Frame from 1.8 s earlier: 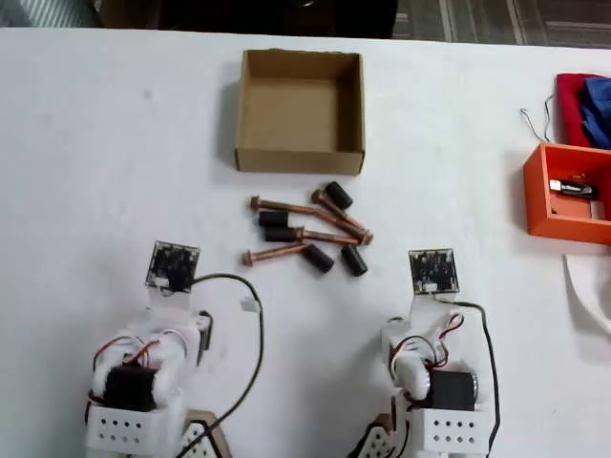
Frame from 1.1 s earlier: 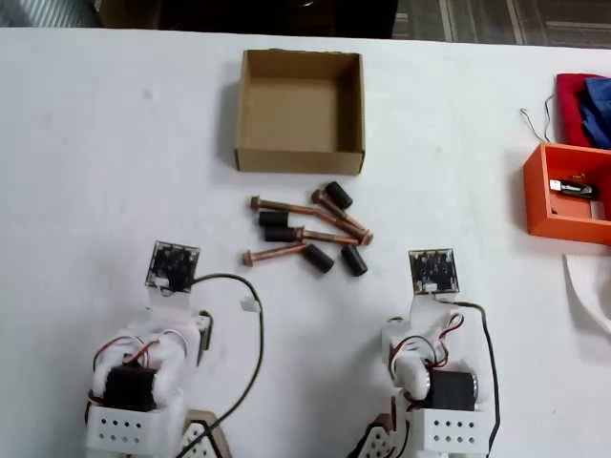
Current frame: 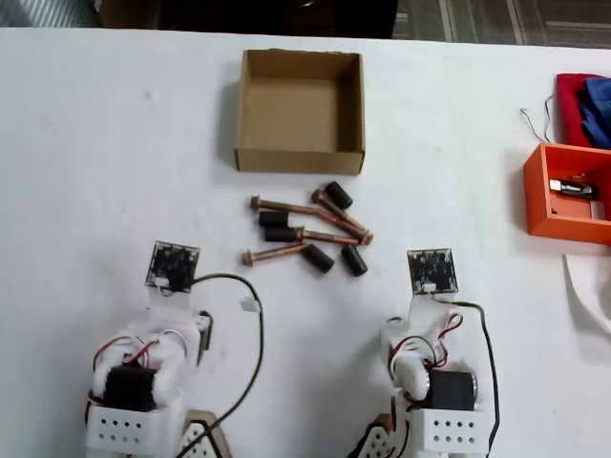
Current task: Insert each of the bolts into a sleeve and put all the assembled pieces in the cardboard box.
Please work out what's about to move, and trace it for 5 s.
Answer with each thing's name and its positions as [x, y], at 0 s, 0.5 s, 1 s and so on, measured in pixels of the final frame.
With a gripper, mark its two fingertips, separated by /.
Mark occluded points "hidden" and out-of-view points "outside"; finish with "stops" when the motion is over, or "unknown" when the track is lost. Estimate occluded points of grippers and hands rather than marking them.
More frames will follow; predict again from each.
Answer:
left gripper: [169, 310]/[179, 311] [169, 310]/[179, 311] [169, 310]/[179, 311] [169, 310]/[179, 311] [169, 310]/[179, 311] [169, 310]/[179, 311] [169, 310]/[179, 311] [169, 310]/[179, 311] [169, 310]/[179, 311] [169, 310]/[179, 311] [127, 261]/[146, 257]
right gripper: [415, 319]/[426, 318] [409, 268]/[433, 265] [416, 234]/[443, 228] [392, 228]/[419, 217] [345, 253]/[372, 240] [342, 257]/[369, 246] [343, 263]/[368, 253] [345, 264]/[366, 254] [352, 263]/[370, 253] [380, 257]/[397, 245] [384, 268]/[401, 257]

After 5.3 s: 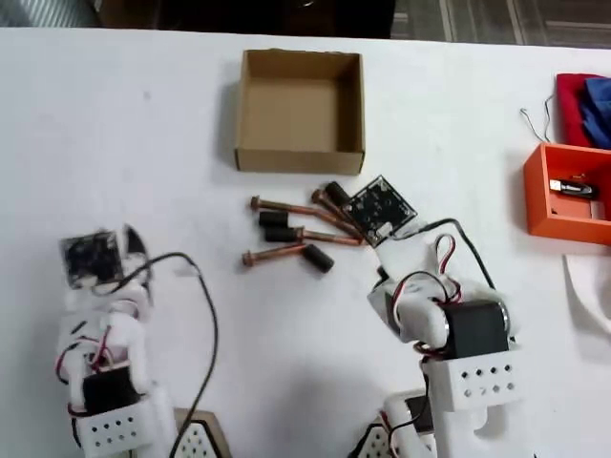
copper-coloured bolt: [274, 254] [274, 254] [274, 254] [274, 254] [274, 254] [273, 256] [247, 255] [204, 242] [170, 227] [168, 222] [160, 204]
left gripper: [101, 231]/[127, 225] [100, 190]/[126, 189] [185, 193]/[206, 211] [243, 229]/[255, 257] [257, 243]/[265, 266] [261, 250]/[264, 264] [234, 248]/[234, 261] [191, 237]/[192, 249] [157, 224]/[160, 235] [154, 218]/[157, 230] [147, 200]/[150, 213]
right gripper: [387, 275]/[404, 263] [387, 275]/[404, 263] [388, 278]/[405, 266] [431, 286]/[448, 276] [464, 292]/[481, 281] stops

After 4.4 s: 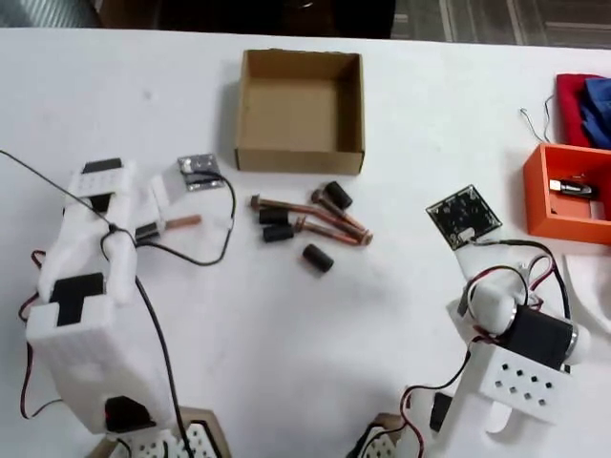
copper-coloured bolt: [169, 225] [162, 207] [155, 190] [151, 178] [159, 193] [167, 207] [167, 207] [168, 208] [167, 208] [158, 216] [165, 265]
left gripper: [156, 221]/[158, 234] [149, 204]/[152, 216] [142, 186]/[145, 198] [136, 172]/[140, 185] [136, 175]/[143, 187] [136, 178]/[145, 189] [152, 187]/[161, 200] [159, 197]/[169, 212] [157, 205]/[166, 223] [147, 211]/[150, 225] [153, 260]/[156, 274]

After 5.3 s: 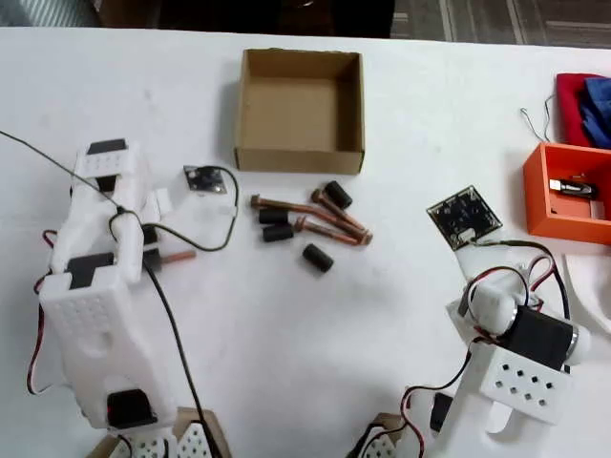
copper-coloured bolt: [164, 260] [163, 245] [163, 245] [163, 245] [163, 244] [163, 241] [163, 236] [162, 231] [158, 224] [151, 218] [141, 223]
left gripper: [152, 255]/[156, 270] [143, 218]/[148, 233] [127, 192]/[138, 200] [128, 230]/[143, 242] [128, 250]/[145, 265] [127, 241]/[144, 259] [138, 231]/[145, 248] [151, 221]/[148, 237] [151, 216]/[155, 225] [145, 211]/[158, 214] [137, 209]/[150, 212]
right gripper: [468, 293]/[485, 282] [468, 293]/[485, 282] [469, 292]/[486, 281] [465, 288]/[482, 277] [463, 285]/[480, 275] [463, 285]/[480, 275] [463, 285]/[480, 275] [463, 285]/[480, 275] [461, 268]/[478, 260] [452, 251]/[470, 244] [427, 250]/[445, 243]

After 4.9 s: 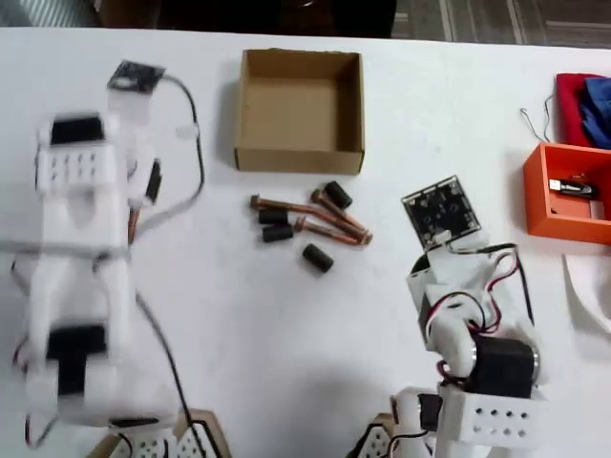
copper-coloured bolt: [134, 220] [171, 234] [201, 244] [201, 244] [201, 245] [201, 246] [203, 243] hidden hidden hidden hidden
left gripper: [129, 206]/[142, 209] [170, 220]/[181, 226] [202, 231]/[213, 239] [204, 230]/[214, 239] [208, 228]/[219, 237] [202, 236]/[213, 246] [207, 235]/[219, 246] [206, 232]/[217, 243] [204, 229]/[216, 239] [187, 218]/[201, 226] [147, 196]/[166, 198]
right gripper: [428, 251]/[446, 244] [422, 245]/[441, 239] [418, 241]/[436, 236] [418, 241]/[436, 237] [418, 241]/[436, 237] [418, 241]/[436, 237] [418, 241]/[436, 237] [419, 240]/[437, 236] [420, 239]/[438, 234] [405, 231]/[424, 225] [368, 213]/[388, 203]

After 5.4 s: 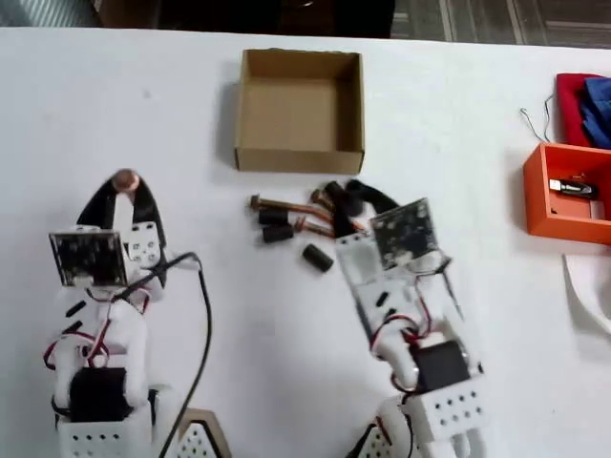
copper-coloured bolt: [127, 184] [178, 140] [229, 95] [256, 111] [274, 117] [268, 113] [267, 109] [272, 101] [277, 102] [279, 108] [283, 121]
black sleeve: [353, 198] [328, 167] [304, 136] [296, 145] [295, 144] [297, 141] [297, 138] [297, 138] [293, 143] stops
left gripper: [115, 177]/[138, 177] [157, 129]/[185, 126] [199, 80]/[232, 76] [231, 93]/[261, 94] [251, 96]/[281, 99] [243, 93]/[274, 96] [242, 88]/[274, 91] [247, 80]/[279, 83] [253, 81]/[284, 83] [255, 88]/[285, 91] [263, 103]/[290, 107]
right gripper: [339, 198]/[359, 185] [314, 166]/[336, 154] [289, 133]/[313, 123] [283, 140]/[305, 131] [282, 139]/[303, 130] [283, 137]/[306, 127] [283, 135]/[306, 123] [283, 135]/[306, 123] [279, 138]/[302, 127] stops

